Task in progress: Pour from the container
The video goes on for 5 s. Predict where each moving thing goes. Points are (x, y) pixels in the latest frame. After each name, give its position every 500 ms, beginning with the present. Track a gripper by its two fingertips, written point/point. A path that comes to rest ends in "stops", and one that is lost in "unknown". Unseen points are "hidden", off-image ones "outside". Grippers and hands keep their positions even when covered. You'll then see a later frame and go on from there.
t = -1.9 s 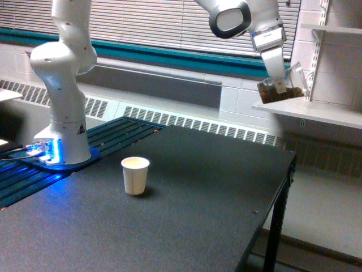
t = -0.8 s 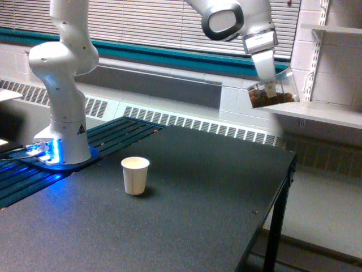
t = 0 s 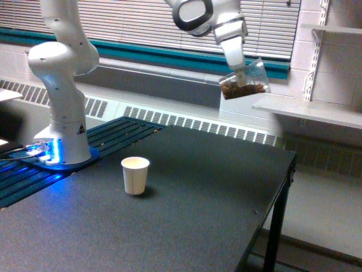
clear plastic cup: (245, 82) (220, 76) (202, 71) (186, 66) (171, 61) (159, 61) (151, 65) (143, 69) (139, 73) (134, 76) (131, 80)
pile of almonds: (240, 90) (215, 84) (197, 79) (181, 74) (165, 69) (153, 69) (145, 73) (138, 76) (133, 79) (129, 82) (126, 85)
gripper: (241, 88)/(241, 87) (219, 82)/(219, 82) (200, 78)/(200, 78) (186, 72)/(186, 72) (169, 68)/(170, 68) (159, 69)/(160, 69) (151, 72)/(152, 72) (142, 75)/(143, 75) (136, 79)/(138, 79) (133, 82)/(135, 82) (130, 86)/(131, 86)

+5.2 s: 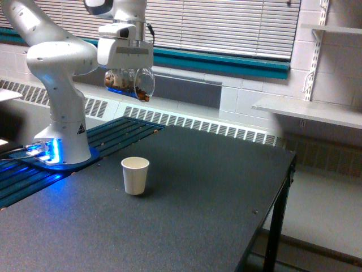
clear plastic cup: (130, 82) (126, 84) (124, 86) (122, 86) (119, 86) (117, 86) (115, 88) (115, 91) (115, 95) (114, 97) (114, 98)
pile of almonds: (124, 87) (122, 89) (119, 91) (117, 91) (115, 92) (113, 93) (112, 95) (112, 98) (114, 103) (114, 105) (114, 107)
single almond: hidden (145, 108) (161, 209) (166, 245) (166, 250) stops
gripper: (128, 87)/(130, 87) (125, 89)/(127, 89) (122, 91)/(124, 90) (120, 91)/(122, 91) (117, 90)/(119, 90) (115, 91)/(117, 91) (114, 93)/(116, 92) (113, 95)/(115, 95) (113, 98)/(115, 97) stops

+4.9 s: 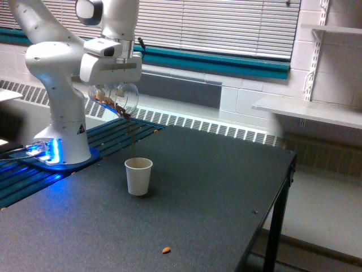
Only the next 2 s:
pile of almonds: (114, 107) (117, 110) (118, 113) (127, 142) (137, 171)

